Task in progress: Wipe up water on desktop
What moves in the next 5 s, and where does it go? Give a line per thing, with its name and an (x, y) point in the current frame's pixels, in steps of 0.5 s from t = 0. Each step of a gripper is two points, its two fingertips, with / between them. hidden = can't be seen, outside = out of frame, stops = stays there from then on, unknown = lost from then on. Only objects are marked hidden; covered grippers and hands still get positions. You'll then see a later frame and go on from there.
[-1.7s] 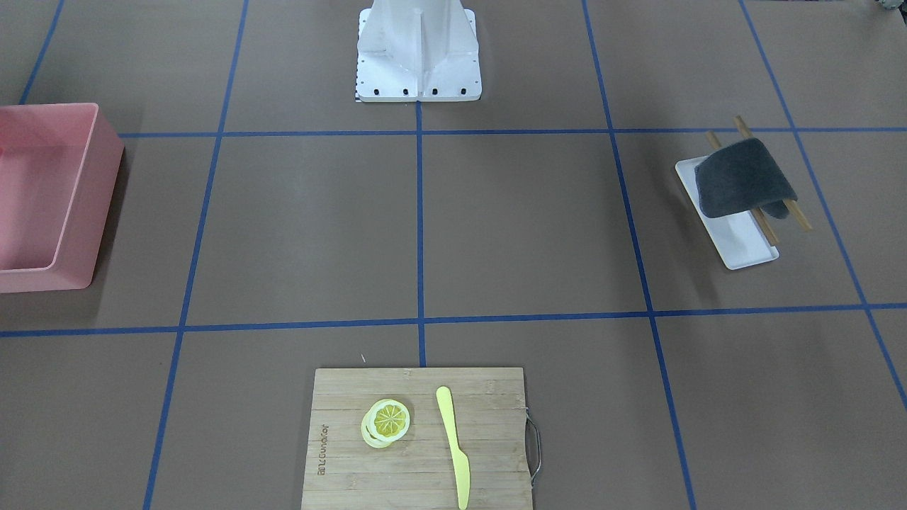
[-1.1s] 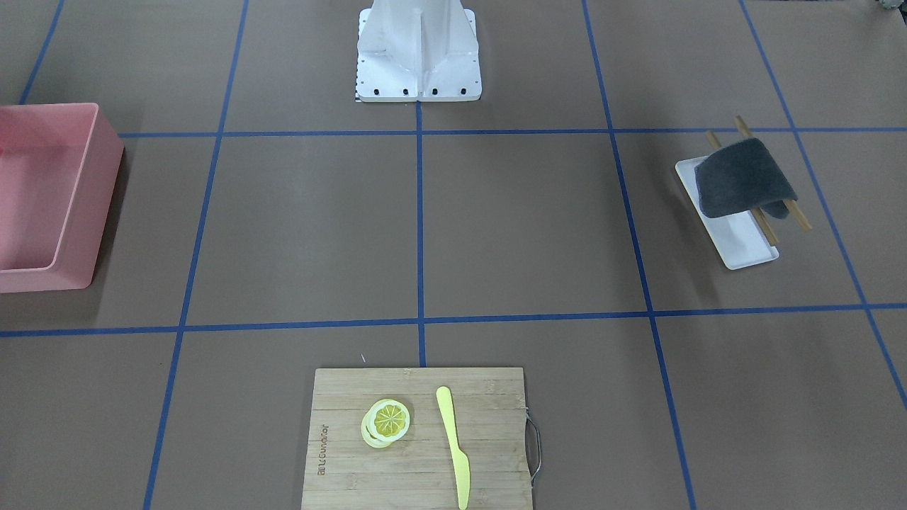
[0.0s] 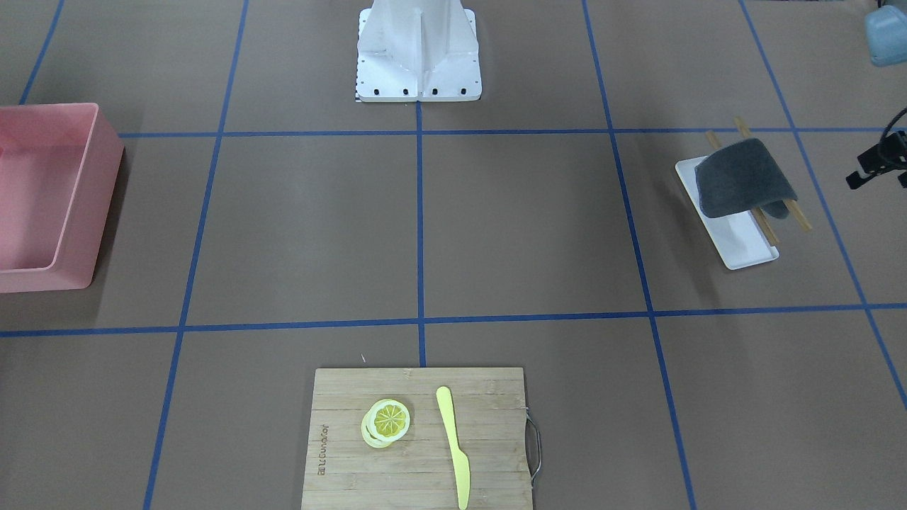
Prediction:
dark grey cloth: (743, 178) (743, 178) (743, 178) (743, 178) (741, 179) (690, 191) (639, 203) (587, 216) (477, 219) (406, 210) (393, 192)
robot's left gripper: (903, 187)/(854, 188) (837, 173)/(793, 180) (809, 165)/(769, 172) (793, 166)/(762, 171) (776, 170)/(772, 171) (771, 165)/(768, 165) (730, 175)/(728, 175) (620, 202)/(619, 203) (474, 209)/(472, 210) (407, 196)/(405, 197) (390, 182)/(388, 183)
robot's right gripper: outside outside outside outside outside outside (14, 183)/outside (124, 187)/(56, 215) (257, 161)/(195, 196) (358, 138)/(305, 173) (405, 114)/(355, 147)

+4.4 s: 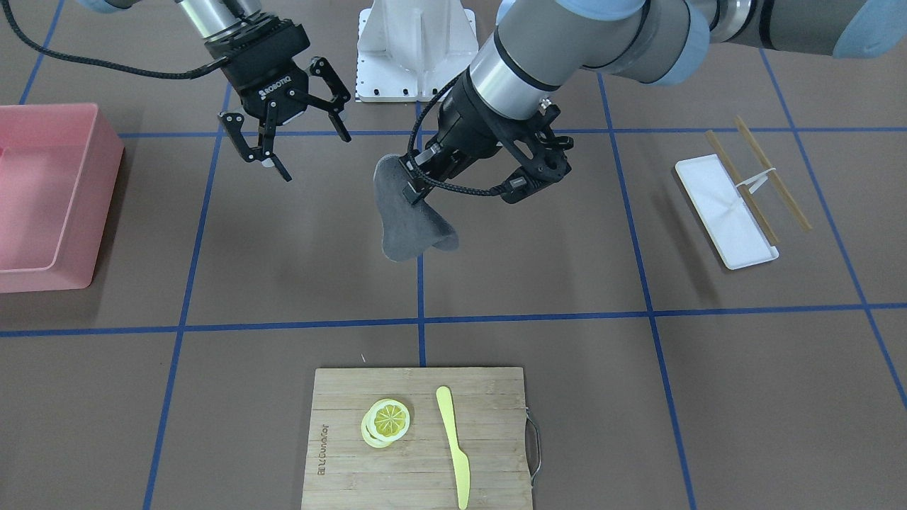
dark grey cloth: (408, 214) (395, 196) (383, 178) (393, 176) (386, 163) (377, 149) (381, 144) (386, 141) (386, 148) (387, 155) (389, 161)
robot's left gripper: (412, 199)/(410, 199) (393, 186)/(391, 187) (389, 163)/(387, 163) (395, 160)/(393, 160) (389, 151)/(387, 151) (380, 132)/(378, 133) (378, 128)/(376, 128) (378, 127)/(376, 128) (412, 143)/(394, 148) (530, 198)/(501, 216) (712, 251)/(685, 266)
robot's right gripper: (344, 143)/(290, 178) (401, 116)/(351, 149) (403, 112)/(353, 145) (384, 106)/(331, 139) (386, 106)/(332, 139) (395, 111)/(341, 144) (395, 121)/(358, 144) (381, 131)/(377, 134) (383, 136)/(380, 137) (386, 160)/(383, 160) (397, 153)/(395, 153)

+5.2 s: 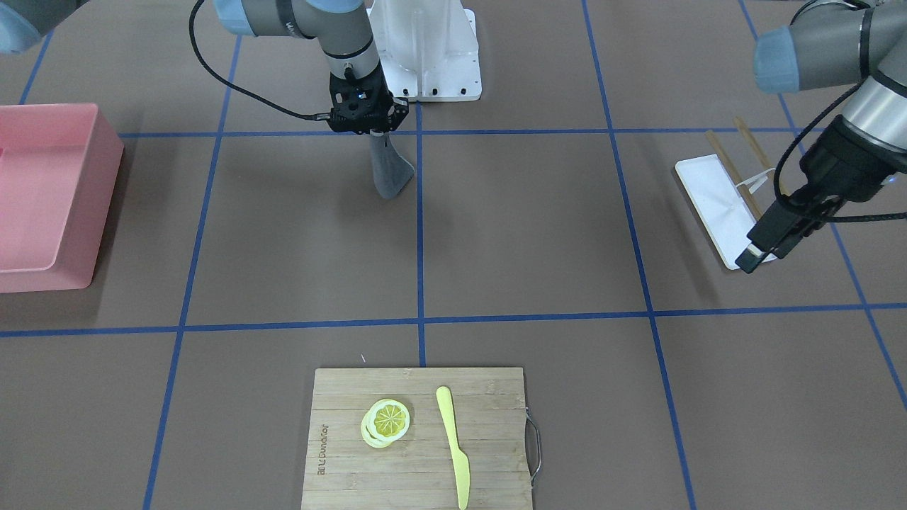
dark grey cloth: (390, 164) (392, 162) (394, 160) (397, 158) (335, 171) (315, 177) (356, 171) (339, 177) (301, 185) (198, 166) (123, 168)
robot's left gripper: (773, 259)/(742, 271) (830, 261)/(792, 270) (892, 247)/(846, 252) outside/(871, 234) outside/(880, 229) outside/(885, 228) outside/(886, 228) outside/(886, 227) outside/(888, 225) outside/(898, 222) outside/(904, 221)
robot's right gripper: (383, 143)/(380, 144) (268, 150)/(266, 150) (266, 139)/(263, 139) (400, 135)/(398, 135) (366, 148)/(364, 148) (262, 158)/(260, 158) (341, 148)/(339, 148) (402, 150)/(399, 150) (289, 161)/(286, 162) (194, 144)/(192, 144) (22, 136)/(18, 137)

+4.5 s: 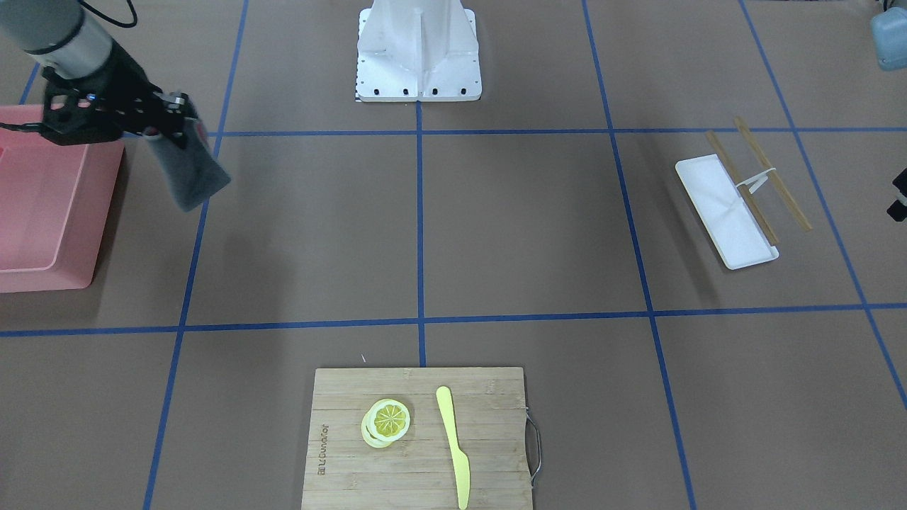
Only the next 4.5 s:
dark grey cloth: (190, 164) (117, 169) (43, 173) (9, 181) (23, 192) stops
robot's left gripper: outside/(899, 222) outside/(904, 221) outside outside outside/(905, 210) outside outside outside stops
robot's right gripper: (183, 143)/(180, 143) (9, 135)/(5, 136) outside outside outside outside outside outside outside outside

